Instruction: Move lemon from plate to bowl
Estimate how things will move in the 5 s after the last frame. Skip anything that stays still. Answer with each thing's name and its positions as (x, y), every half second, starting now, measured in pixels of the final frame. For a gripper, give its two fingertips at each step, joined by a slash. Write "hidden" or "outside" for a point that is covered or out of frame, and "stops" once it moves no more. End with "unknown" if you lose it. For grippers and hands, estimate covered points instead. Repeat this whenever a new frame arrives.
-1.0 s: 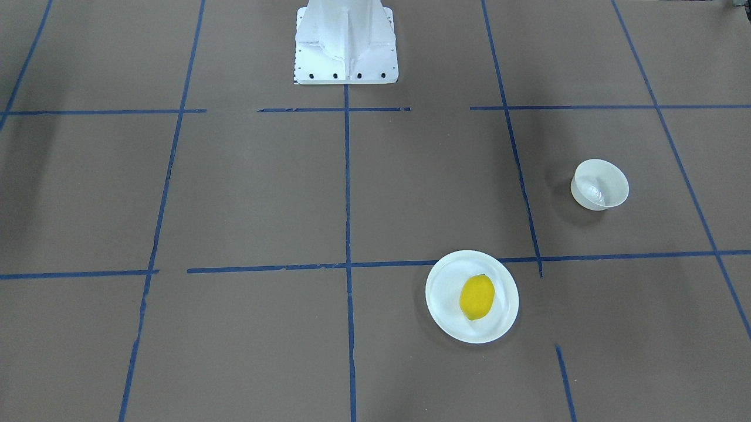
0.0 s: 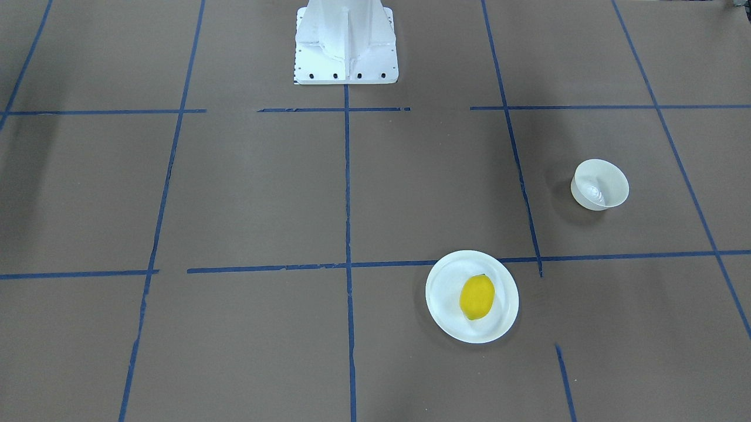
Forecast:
yellow lemon: (476, 297) (476, 297) (476, 297) (476, 297) (476, 297) (478, 296) (508, 276) (538, 257) (569, 237) (601, 204) (621, 183)
black robot gripper: outside outside outside (485, 281)/(516, 300) (474, 284)/(503, 303) (465, 286)/(492, 305) (495, 267)/(523, 282) (525, 247)/(553, 260) (555, 228)/(584, 237) (587, 196)/(618, 204) (605, 176)/(637, 183)

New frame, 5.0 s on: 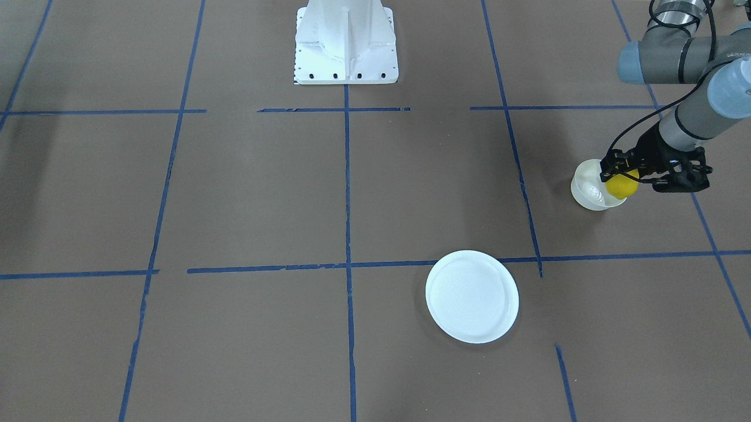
yellow lemon: (622, 183) (608, 180) (601, 179) (598, 178) stops
black robot gripper: (607, 176)/(638, 183) (594, 173)/(625, 181) (611, 169)/(642, 174) (646, 164)/(678, 164) (681, 159)/(714, 154) outside outside outside outside outside outside

